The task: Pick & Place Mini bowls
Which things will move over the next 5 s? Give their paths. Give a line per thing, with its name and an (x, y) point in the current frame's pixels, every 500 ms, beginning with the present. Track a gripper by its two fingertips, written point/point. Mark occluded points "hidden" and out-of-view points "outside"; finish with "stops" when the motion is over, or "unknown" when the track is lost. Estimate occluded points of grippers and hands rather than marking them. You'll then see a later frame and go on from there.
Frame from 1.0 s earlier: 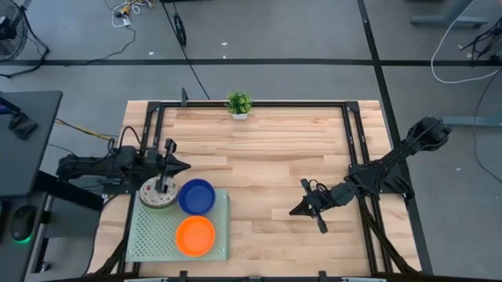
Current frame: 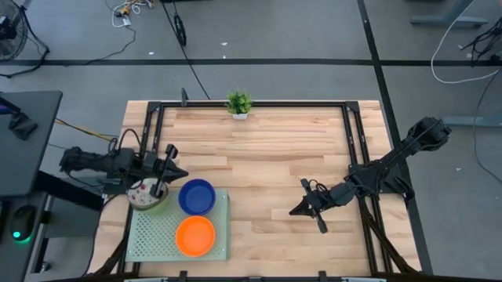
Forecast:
white frosted cake with red dots: (147, 194) (150, 201) (151, 205) (152, 207) stops
robot's left gripper: (189, 175)/(189, 175) (186, 177)/(186, 177) (187, 179)/(187, 179) (187, 181)/(187, 181) (184, 158)/(184, 158) (194, 143)/(194, 143) (193, 147)/(193, 147) (196, 158)/(196, 158) (199, 167)/(199, 167) (195, 170)/(195, 170) (195, 170)/(195, 170)

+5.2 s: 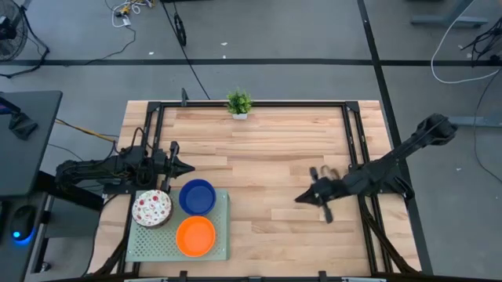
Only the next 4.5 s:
robot's right gripper: (294, 203)/(294, 203) (315, 185)/(315, 184) (318, 171)/(318, 171) (315, 170)/(315, 170) stops

